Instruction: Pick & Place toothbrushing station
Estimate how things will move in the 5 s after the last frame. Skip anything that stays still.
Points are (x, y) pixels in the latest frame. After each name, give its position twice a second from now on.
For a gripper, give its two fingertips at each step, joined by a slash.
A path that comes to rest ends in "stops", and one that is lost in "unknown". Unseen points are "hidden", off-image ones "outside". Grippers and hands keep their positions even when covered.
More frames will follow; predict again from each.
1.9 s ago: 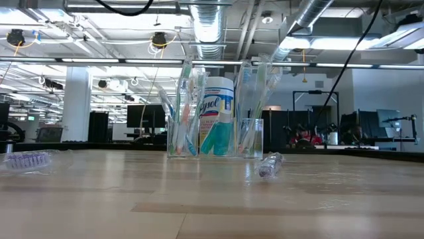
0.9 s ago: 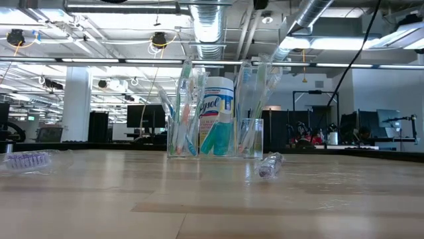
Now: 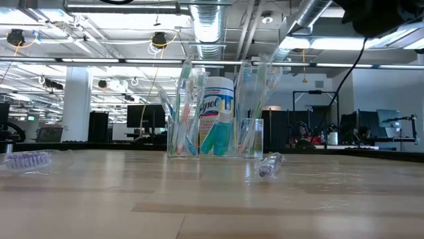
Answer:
wrapped blue toothbrush: hidden hidden hidden hidden hidden hidden (232, 8) (239, 23) (246, 38) (251, 59) (245, 97)
robot's right gripper: outside outside outside outside outside outside outside (246, 15)/(246, 15) (249, 39)/(249, 39) (245, 63)/(245, 63) (237, 87)/(237, 88)

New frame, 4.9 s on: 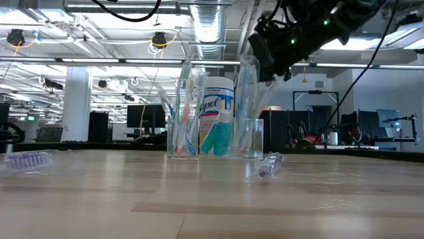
wrapped blue toothbrush: (246, 94) (244, 106) (243, 106) (240, 106) (238, 106) stops
robot's right gripper: (238, 81)/(238, 81) (235, 91)/(236, 91) (232, 87)/(234, 88) (229, 85)/(233, 87) (229, 68)/(235, 72) (241, 44)/(244, 51) (275, 41)/(271, 51) (287, 91)/(288, 98) (290, 144)/(295, 149) (283, 140)/(288, 146) (287, 130)/(279, 132)

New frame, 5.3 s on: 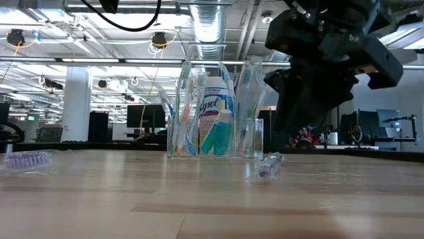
wrapped purple toothbrush: (270, 165) (266, 164) (262, 163) (244, 152) (234, 110) (229, 65) (229, 40) (224, 37) (211, 15) stops
robot's left gripper: outside outside outside outside outside outside (194, 24)/(194, 4) (188, 30)/(189, 10) (182, 41)/(182, 21) (182, 40)/(182, 21) (182, 34)/(182, 31)
robot's right gripper: (285, 133)/(274, 131) (273, 158)/(262, 153) (275, 167)/(264, 162) (264, 148)/(263, 148) (256, 100)/(256, 100) (245, 47)/(245, 47) (247, 27)/(247, 27) (241, 23)/(241, 23) outside (223, 3)/(223, 3) (222, 3)/(222, 3)

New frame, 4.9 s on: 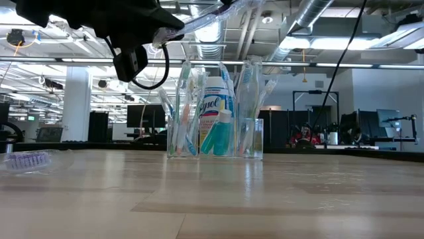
wrapped purple toothbrush: (211, 15) (210, 12) (206, 8) (192, 1) (176, 1) (178, 1) (180, 0) (182, 0) hidden hidden (196, 0)
robot's left gripper: (181, 33)/(181, 31) (183, 34)/(183, 32) (182, 29)/(182, 27) (185, 9)/(185, 7) outside outside outside outside outside outside outside
robot's right gripper: (222, 4)/(222, 4) outside outside outside outside outside outside outside outside outside outside

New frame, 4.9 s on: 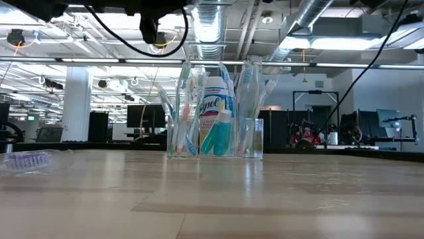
wrapped purple toothbrush: (195, 0) (200, 1) (205, 1) (209, 2) (205, 2) (223, 7) (236, 24) (247, 42) (248, 58) (250, 69) (252, 81)
robot's right gripper: outside outside outside outside outside outside outside (243, 14)/(243, 14) (246, 33)/(246, 33) (252, 50)/(252, 50) (257, 57)/(257, 57)

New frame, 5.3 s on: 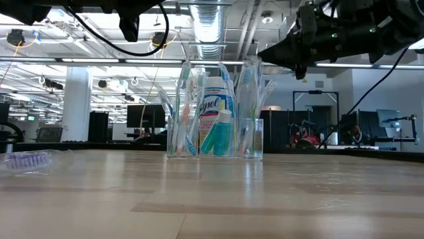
wrapped purple toothbrush: (253, 88) (253, 98) (252, 106) stops
robot's left gripper: outside outside outside outside outside outside outside (104, 14)/(101, 3) (22, 11)/(21, 9) outside outside
robot's right gripper: (258, 56)/(258, 56) (244, 83)/(244, 83) (242, 83)/(242, 85) (242, 82)/(242, 85) (243, 69)/(245, 77) (252, 44)/(254, 53) (260, 27)/(258, 38) (273, 15)/(267, 26) (278, 14)/(271, 25) stops

